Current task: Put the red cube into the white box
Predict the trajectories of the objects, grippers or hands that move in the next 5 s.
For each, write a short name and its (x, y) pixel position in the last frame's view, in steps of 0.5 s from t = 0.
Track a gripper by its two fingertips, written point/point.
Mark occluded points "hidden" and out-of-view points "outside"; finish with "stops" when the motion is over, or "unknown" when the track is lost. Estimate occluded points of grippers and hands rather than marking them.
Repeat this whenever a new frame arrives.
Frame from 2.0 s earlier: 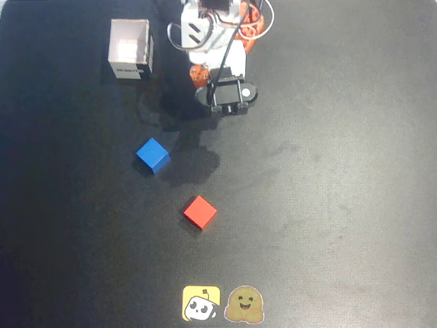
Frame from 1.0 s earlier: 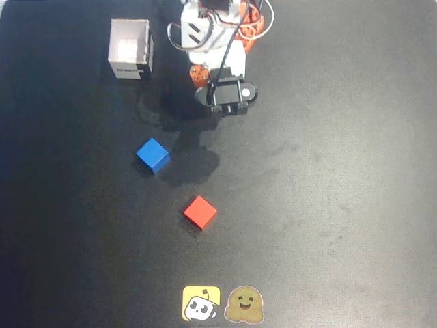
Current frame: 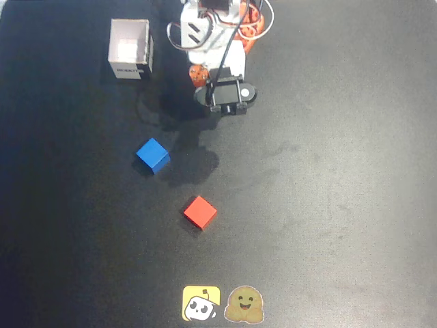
gripper: (217, 114)/(216, 114) (217, 114)/(216, 114) (215, 117)/(215, 117) (201, 150)/(201, 150) (194, 194)/(194, 194) (203, 208)/(203, 208) (210, 209)/(201, 219) (210, 209)/(197, 225) (207, 203)/(192, 222) (208, 199)/(191, 222) (212, 203)/(195, 226)

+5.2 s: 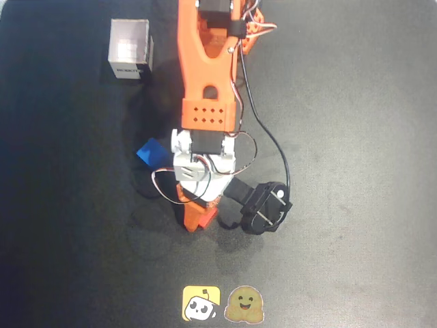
red cube: (202, 213) (195, 200) (166, 169) (123, 115) (110, 64) (109, 30) (104, 30) (113, 36) (118, 42) (123, 47) (130, 54)
gripper: (213, 205)/(199, 224) (207, 195)/(198, 205) (180, 179)/(166, 185) (128, 127)/(112, 126) (123, 79)/(108, 74) (118, 46)/(105, 37) (112, 38)/(101, 28) (124, 45)/(114, 34) (131, 53)/(122, 43) stops

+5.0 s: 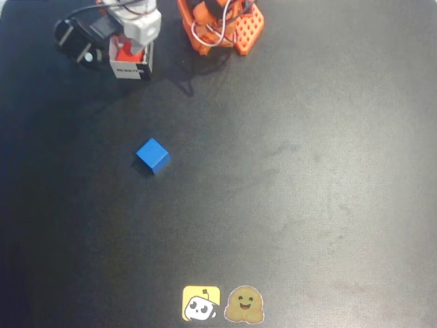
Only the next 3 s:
gripper: (132, 51)/(124, 43) (110, 70)/(110, 70) (162, 133)/(162, 133) (213, 126)/(213, 126) (219, 115)/(219, 115) stops

